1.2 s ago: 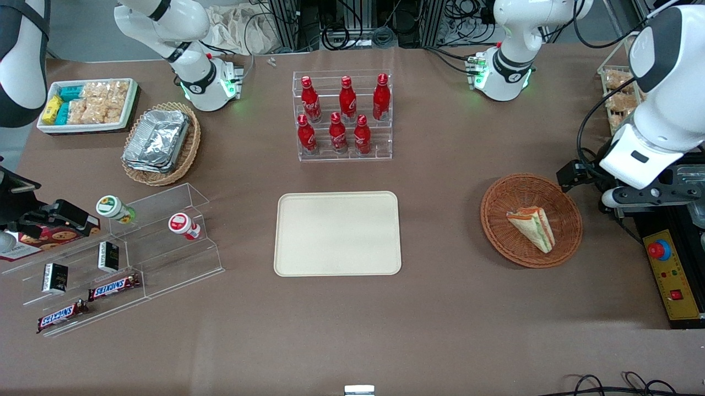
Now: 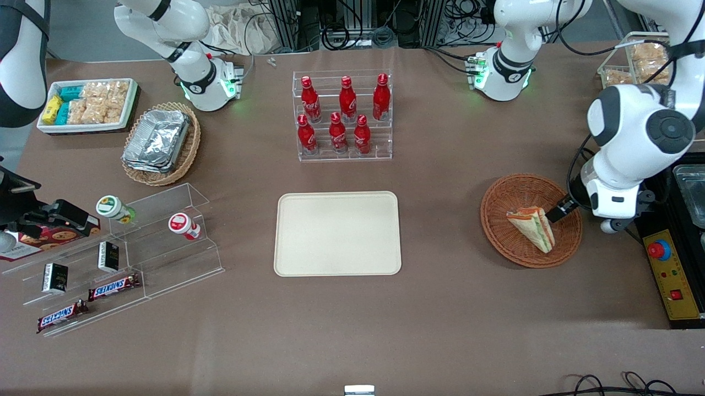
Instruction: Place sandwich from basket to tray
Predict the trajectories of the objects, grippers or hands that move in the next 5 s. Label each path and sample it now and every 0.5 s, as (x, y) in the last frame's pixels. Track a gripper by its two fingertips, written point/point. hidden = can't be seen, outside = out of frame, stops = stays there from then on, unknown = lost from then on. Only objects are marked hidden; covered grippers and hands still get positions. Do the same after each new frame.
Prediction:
triangular sandwich: (533, 228) (533, 228) (533, 228) (536, 225) (544, 217) (563, 190) (506, 184) (439, 205) (398, 226) (387, 233) (387, 233)
gripper: (550, 218)/(574, 197) (533, 228)/(553, 209) (529, 228)/(548, 209) (531, 227)/(541, 216) (541, 218)/(548, 211) (564, 184)/(571, 180) (500, 172)/(508, 170) (425, 186)/(432, 187) (389, 215)/(396, 215) (382, 223)/(388, 223) (380, 226)/(394, 226)

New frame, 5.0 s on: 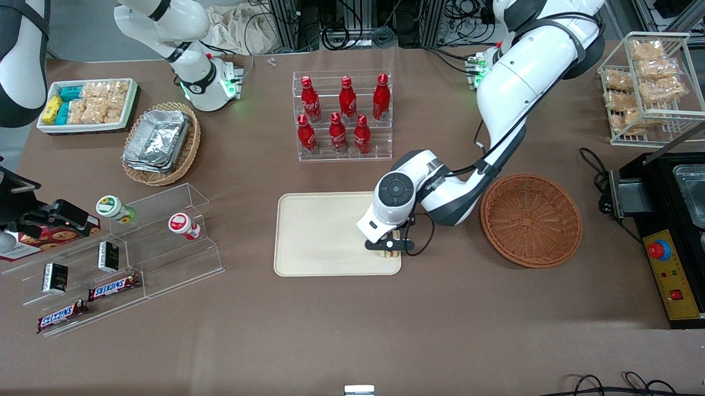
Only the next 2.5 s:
gripper: (381, 226)/(394, 226) (373, 232)/(404, 232) (412, 226)/(448, 223) (468, 197)/(508, 190) (478, 181)/(519, 173) (555, 168)/(599, 162)

